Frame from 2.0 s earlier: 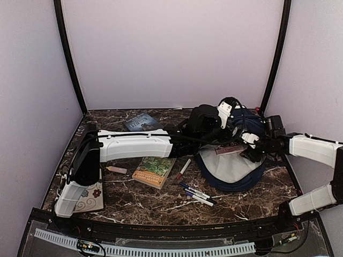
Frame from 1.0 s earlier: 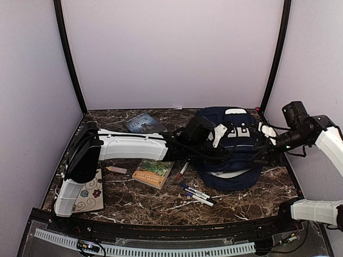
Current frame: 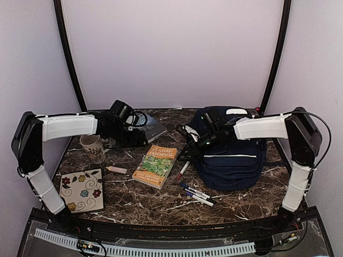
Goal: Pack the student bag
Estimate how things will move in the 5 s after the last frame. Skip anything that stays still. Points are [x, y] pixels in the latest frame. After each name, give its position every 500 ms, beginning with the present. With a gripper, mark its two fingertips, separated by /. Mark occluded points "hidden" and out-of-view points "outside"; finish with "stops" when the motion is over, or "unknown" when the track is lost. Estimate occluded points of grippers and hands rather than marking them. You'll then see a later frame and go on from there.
orange Treehouse book: [155, 166] [155, 166] [157, 167] [162, 169] [163, 170] [163, 170] [165, 169] [165, 167] [164, 159] [165, 129] [174, 123]
red-capped marker: [183, 169] [183, 169] [183, 169] [184, 169] [185, 170] [191, 169] stops
robot's left gripper: [134, 146]/[148, 145] [138, 160]/[149, 159] [142, 164]/[152, 162] [147, 174]/[157, 174] [143, 177]/[154, 176] [147, 176]/[159, 172] [149, 176]/[159, 169] [157, 173]/[164, 166] [156, 166]/[159, 163] [155, 134]/[158, 132] [176, 125]/[178, 124]
robot's right gripper: [178, 159]/[182, 154] [167, 162]/[173, 159] [164, 160]/[170, 158] [168, 161]/[174, 157] [173, 164]/[179, 160] [175, 168]/[178, 167] [175, 167]/[178, 167] [174, 165]/[176, 165] [175, 166]/[179, 165] [193, 115]/[198, 112] [216, 86]/[222, 79]

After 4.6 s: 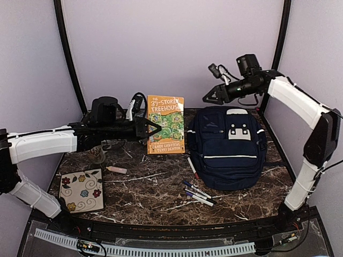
orange Treehouse book: [166, 125] [176, 123] [186, 122] [197, 120] [198, 123] [198, 124] [200, 125] [219, 120] [257, 119] [257, 126] [256, 128]
robot's left gripper: [158, 130]/[161, 129] [179, 124]/[181, 122] [188, 124]/[189, 123] [189, 126]/[190, 125] [190, 129]/[190, 128] [190, 129]/[190, 128] [190, 130]/[190, 130] [180, 132]/[187, 132] [209, 149]/[216, 157] [216, 167]/[220, 176] [222, 170]/[225, 176]
robot's right gripper: [203, 100]/[208, 98] [214, 94]/[219, 87] [209, 104]/[212, 102] [206, 106]/[207, 107] [205, 115]/[201, 117] [209, 105]/[205, 108] [208, 109]/[206, 110] [228, 105]/[229, 105] [265, 106]/[267, 107] [266, 112]/[267, 113] [265, 115]/[267, 116]

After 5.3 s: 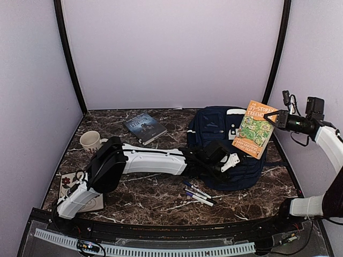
navy backpack: [227, 148] [226, 144] [225, 140] [224, 138] [225, 138] [227, 139] [228, 140] [228, 139] [228, 141] [229, 144] [229, 146]
orange Treehouse book: [256, 129] [255, 128] [255, 128] [248, 144] [236, 164] [227, 161] [224, 156] [223, 154] [222, 155] [222, 158] [222, 159]
robot's left gripper: [224, 168]/[228, 177] [229, 167]/[229, 168] [227, 138]/[228, 139] [220, 121]/[220, 121] [222, 115]/[222, 115] [228, 116]/[229, 117] [232, 124]/[233, 124] [230, 126]/[231, 127] stops
robot's right gripper: [265, 116]/[267, 117] [270, 101]/[272, 102] [272, 96]/[272, 98] [259, 117]/[260, 120] [246, 147]/[247, 150] [236, 145]/[237, 148] [230, 144]/[231, 146] [229, 139]/[231, 142] [232, 142]/[239, 147] [240, 150]/[247, 150] [233, 159]/[235, 159]

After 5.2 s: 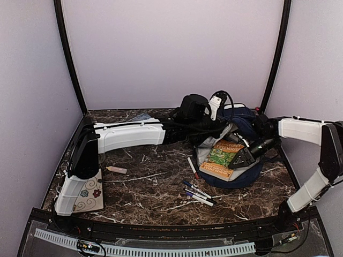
orange Treehouse book: [222, 160] [221, 160] [221, 160] [222, 151] [223, 148] [223, 145] hidden hidden hidden hidden hidden
robot's left gripper: [228, 123]/[229, 123] [227, 125]/[228, 125] [227, 124]/[228, 125] [227, 124]/[228, 125] [228, 125]/[228, 126] [227, 126]/[228, 126] [224, 122]/[225, 123] [225, 124]/[226, 124] [224, 131]/[224, 132] [215, 150]/[220, 153] [155, 120]/[169, 119]
robot's right gripper: [229, 167]/[231, 166] [225, 173]/[227, 164] [221, 177]/[223, 165] [230, 167]/[233, 155] [226, 165]/[229, 150] [219, 164]/[221, 151] [225, 150]/[227, 139] [227, 152]/[230, 140] [225, 161]/[225, 145] [232, 135]/[232, 120] [202, 127]/[208, 117]

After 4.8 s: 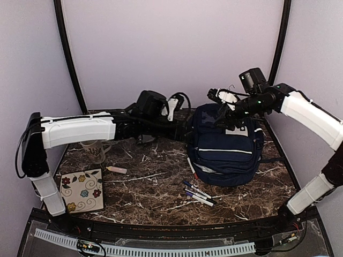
dark blue Wuthering Heights book: [145, 128] [145, 128] [145, 128] [145, 128] [147, 130] [154, 138] [161, 146] [166, 153] stops
robot's left gripper: [181, 129]/[193, 132] [132, 123]/[145, 118] [129, 119]/[141, 115] [126, 117]/[138, 112] [133, 118]/[142, 114] [151, 121]/[158, 119] [157, 132]/[166, 130] [138, 138]/[150, 133] [142, 164]/[154, 158] [149, 163]/[158, 154] [150, 161]/[158, 154]
robot's right gripper: [214, 125]/[219, 113] [186, 133]/[193, 125] [181, 136]/[188, 130] [179, 146]/[186, 139] [176, 153]/[182, 146] [169, 141]/[176, 135] [171, 142]/[180, 138] [173, 147]/[181, 144] [173, 154]/[179, 151] stops

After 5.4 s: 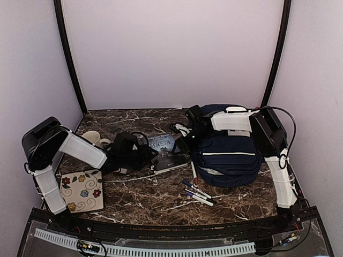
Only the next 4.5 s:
dark blue Wuthering Heights book: [166, 153] [167, 153] [169, 148] [175, 124] [183, 114] [190, 104] [188, 100] [185, 100] [186, 102] [187, 105]
robot's left gripper: [151, 161]/[159, 153] [156, 161]/[160, 155] [158, 155]/[160, 151] [162, 132]/[164, 130] [168, 116]/[169, 115] [174, 112]/[174, 111] [173, 109]/[173, 108] [170, 109]/[170, 107] [171, 110]/[171, 109] [173, 114]/[173, 113]
robot's right gripper: [173, 154]/[179, 151] [173, 154]/[180, 150] [174, 152]/[181, 149] [192, 123]/[197, 119] [207, 117]/[211, 114] [206, 124]/[204, 125] [204, 123]/[202, 124] [202, 116]/[201, 118] [202, 114]/[201, 117] [199, 115]/[198, 118]

